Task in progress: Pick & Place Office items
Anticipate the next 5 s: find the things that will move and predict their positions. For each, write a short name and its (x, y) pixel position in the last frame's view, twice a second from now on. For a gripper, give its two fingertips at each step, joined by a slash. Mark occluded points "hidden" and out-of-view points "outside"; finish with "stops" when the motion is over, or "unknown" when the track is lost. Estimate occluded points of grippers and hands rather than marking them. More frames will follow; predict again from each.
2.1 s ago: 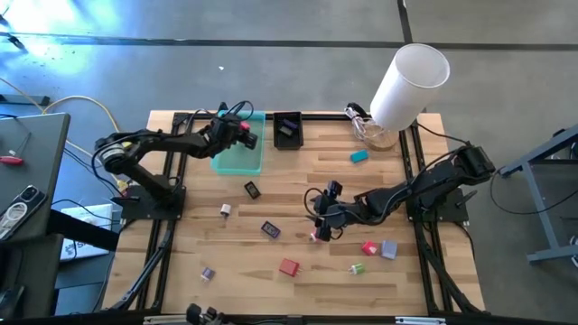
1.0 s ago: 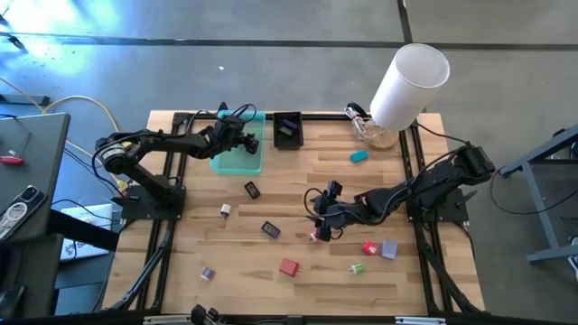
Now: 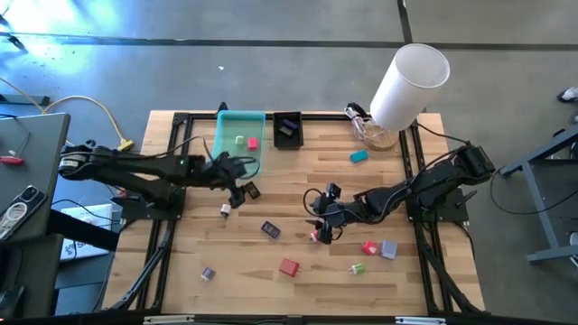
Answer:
dark purple rectangular block: (270, 229) (270, 229) (270, 229) (270, 229) (270, 229) (271, 228) (274, 226) (275, 225) (277, 224) (283, 218) (288, 214)
robot's left gripper: (247, 173)/(252, 188) (245, 194)/(247, 210) (257, 207)/(254, 223) (263, 216)/(259, 232) (268, 219)/(262, 235) (271, 223)/(264, 238) (272, 223)/(265, 237) (274, 217)/(271, 232) (274, 223)/(273, 232) (277, 222)/(276, 225) (287, 215)/(287, 218)
robot's right gripper: (306, 220)/(310, 206) (306, 220)/(310, 206) (306, 219)/(309, 206) (305, 219)/(309, 206) (305, 219)/(309, 206) (305, 220)/(309, 206) (305, 219)/(309, 206) (305, 219)/(309, 206) (305, 219)/(309, 206) (304, 220)/(307, 207) (291, 221)/(292, 205)

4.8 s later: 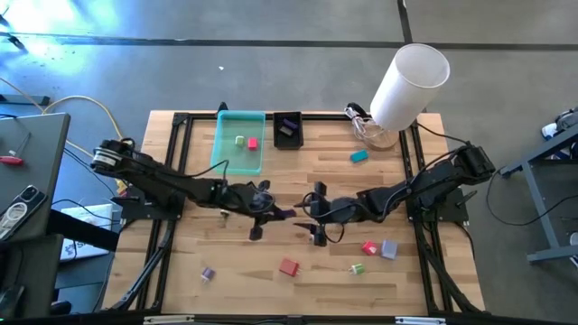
dark purple rectangular block: (287, 214) (288, 214) (289, 213) (296, 182) (300, 150) hidden hidden hidden hidden (286, 141) (286, 141)
robot's right gripper: (293, 222)/(294, 207) (291, 220)/(292, 208) (291, 213)/(291, 210) (300, 196)/(300, 193) (301, 147)/(302, 144) (293, 137)/(294, 135) (290, 133)/(291, 131) (288, 136)/(292, 129) (309, 167)/(312, 160) (332, 201)/(335, 192) (324, 225)/(321, 215)

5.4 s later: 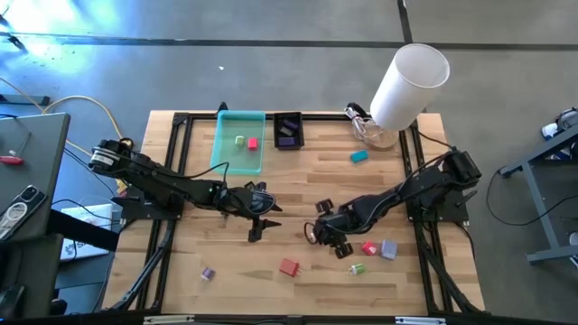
pink and white round plug: (316, 236) hidden hidden hidden hidden hidden hidden (290, 231) (288, 233) (303, 227) (298, 235)
robot's left gripper: (282, 212)/(281, 225) (282, 212)/(281, 225) (282, 212)/(281, 225) (281, 212)/(281, 225) (281, 212)/(281, 225) (281, 213)/(281, 225) (282, 210)/(282, 223) (293, 215)/(292, 229) (293, 229)/(289, 244) (287, 229)/(286, 241) (287, 230)/(286, 241)
robot's right gripper: (323, 238)/(320, 229) (319, 239)/(315, 231) (319, 241)/(315, 232) (318, 241)/(315, 232) (318, 240)/(315, 232) (314, 234)/(313, 227) (302, 215)/(303, 208) (285, 234)/(285, 226) (283, 237)/(283, 228) (298, 230)/(299, 221) (292, 238)/(293, 230)

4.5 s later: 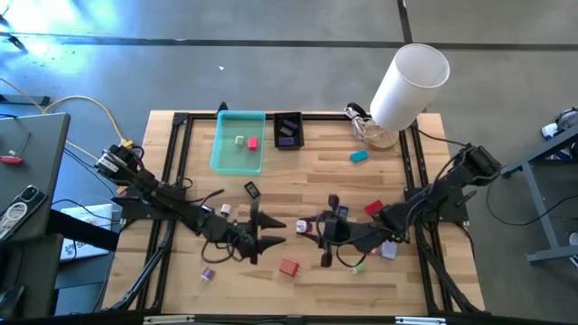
pink and white round plug: (303, 227) (298, 235) (296, 232) (292, 235) (289, 236) (286, 236) (286, 237) (288, 238) (278, 220) (267, 198) (257, 172)
robot's left gripper: (287, 229)/(286, 241) (287, 230)/(286, 241) (291, 235)/(288, 246) (294, 231)/(291, 242) (297, 235)/(291, 247) (300, 237)/(296, 245) (299, 238)/(296, 246) (297, 239)/(294, 247) (290, 216)/(289, 224) (273, 190)/(274, 198) (260, 160)/(262, 167)
robot's right gripper: (298, 230)/(299, 221) (292, 238)/(293, 230) (290, 236)/(291, 230) (287, 240)/(287, 234) (286, 239)/(286, 233) (287, 239)/(287, 233) (288, 240)/(288, 229) (298, 233)/(300, 220) (326, 207)/(334, 195) (317, 204)/(328, 193) (303, 216)/(313, 206)

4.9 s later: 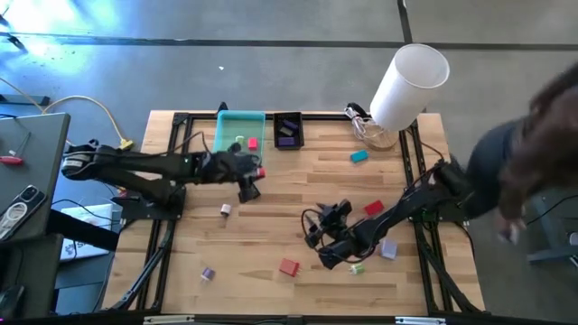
pink and white round plug: (257, 172) hidden hidden hidden hidden hidden hidden hidden hidden (243, 160) (243, 160)
robot's left gripper: (262, 166)/(264, 174) (256, 152)/(259, 158) (242, 148)/(246, 152) (242, 155)/(246, 159) (242, 157)/(247, 161) (243, 156)/(247, 161) (242, 155)/(249, 162) (245, 148)/(252, 156) (248, 141)/(254, 151) (253, 163)/(257, 175) (256, 182)/(258, 196)
robot's right gripper: (306, 213)/(317, 204) (296, 224)/(305, 213) stops

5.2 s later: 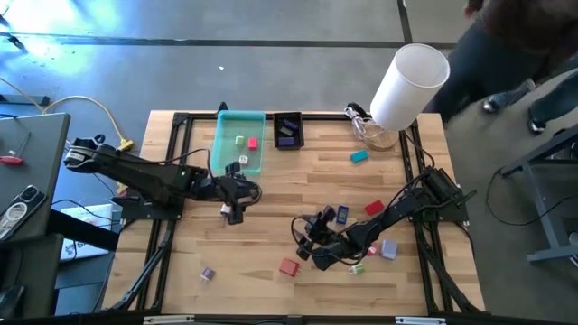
robot's left gripper: (256, 188)/(257, 202) (255, 202)/(254, 217) (254, 204)/(254, 218) (254, 204)/(254, 218) (254, 205)/(254, 219) (254, 210)/(253, 224) (260, 215)/(259, 228) (264, 215)/(262, 229) stops
robot's right gripper: (293, 228)/(302, 216) (286, 233)/(293, 219) (283, 234)/(289, 219) (283, 234)/(289, 219) (291, 226)/(296, 211) (329, 238)/(336, 226) (348, 224)/(359, 216) (369, 219)/(371, 205) (380, 217)/(381, 202) (377, 217)/(375, 203) (375, 214)/(373, 201)

